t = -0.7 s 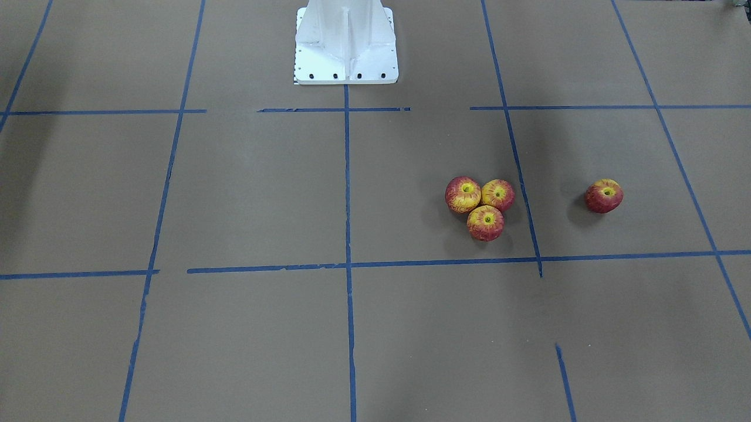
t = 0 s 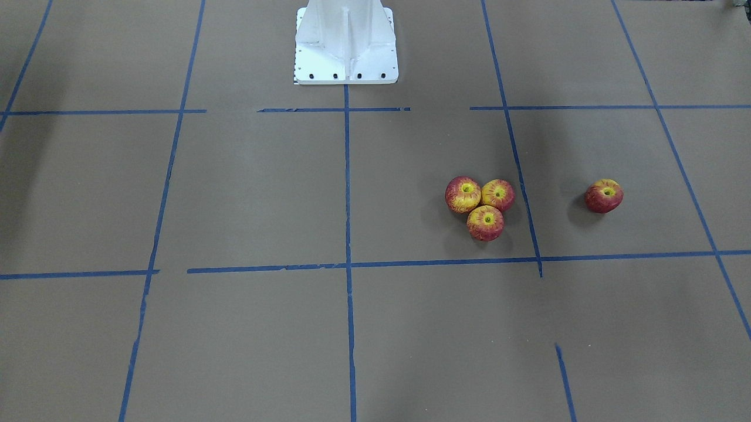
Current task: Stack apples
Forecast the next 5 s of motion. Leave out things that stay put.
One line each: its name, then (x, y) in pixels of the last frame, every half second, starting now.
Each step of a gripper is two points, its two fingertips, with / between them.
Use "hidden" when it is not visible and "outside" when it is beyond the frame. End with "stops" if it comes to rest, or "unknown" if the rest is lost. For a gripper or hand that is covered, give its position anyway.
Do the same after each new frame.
red apple: (603, 196) (603, 196) (603, 196) (603, 196) (603, 196) (601, 195) (595, 190) (589, 186) (547, 189) (500, 193) (495, 193)
robot's left gripper: outside outside (705, 186)/(662, 177) (639, 197)/(599, 187) (628, 199)/(588, 188) (626, 204)/(586, 193) (617, 208)/(580, 197) (604, 201)/(573, 192) (554, 208)/(522, 202) (512, 206)/(481, 201) (507, 205)/(477, 200)

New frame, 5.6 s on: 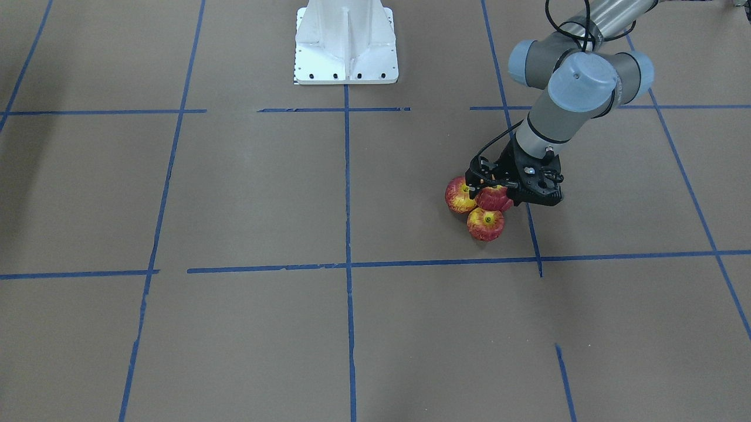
robot's left gripper: (513, 205)/(472, 199) (513, 204)/(473, 197) (565, 201)/(521, 195) (722, 182)/(671, 174) outside outside outside stops

